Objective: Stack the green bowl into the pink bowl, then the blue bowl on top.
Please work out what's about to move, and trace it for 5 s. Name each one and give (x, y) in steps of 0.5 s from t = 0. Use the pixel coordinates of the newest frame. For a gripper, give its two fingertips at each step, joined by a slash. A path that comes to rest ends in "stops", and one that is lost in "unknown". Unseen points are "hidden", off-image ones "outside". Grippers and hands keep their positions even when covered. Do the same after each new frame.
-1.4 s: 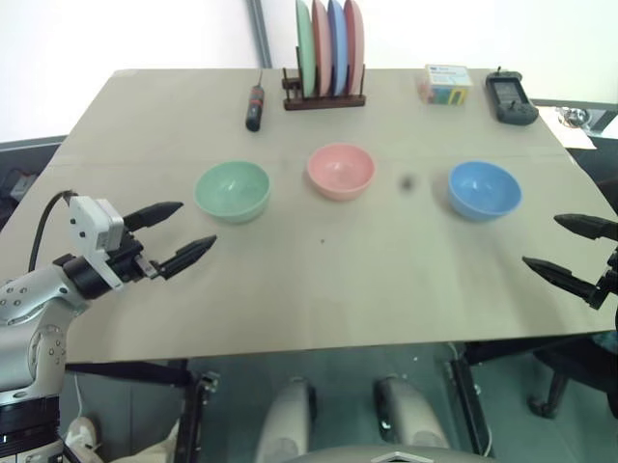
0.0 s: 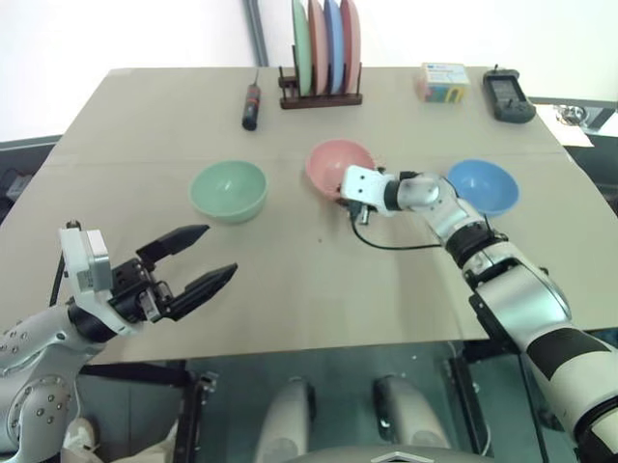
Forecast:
pink bowl: (340, 170) (343, 198) (343, 210) (336, 212) stops
green bowl: (230, 191) (230, 191) (230, 191) (230, 191) (234, 181) (296, 177) (331, 204) (332, 208) stops
blue bowl: (483, 190) (483, 190) (483, 190) (483, 190) (483, 190) (483, 190) (483, 190) (483, 190) (484, 182) (381, 167) (346, 185)
left gripper: (210, 227)/(238, 264) (207, 217)/(241, 249) (208, 196)/(245, 228) (230, 189)/(262, 220) (248, 197)/(266, 211) (304, 204)/(312, 213) (332, 204)/(334, 229) (290, 189)/(299, 232) (263, 198)/(276, 248) (246, 212)/(262, 259) (232, 223)/(255, 265)
right gripper: (338, 189)/(335, 200) (339, 227)/(339, 236) (336, 212)/(334, 249) (346, 178)/(333, 234) (357, 176)/(339, 229) (416, 196)/(388, 247) (484, 208)/(445, 254) (478, 195)/(446, 226) (465, 197)/(452, 210) (381, 189)/(362, 204) (370, 189)/(354, 222)

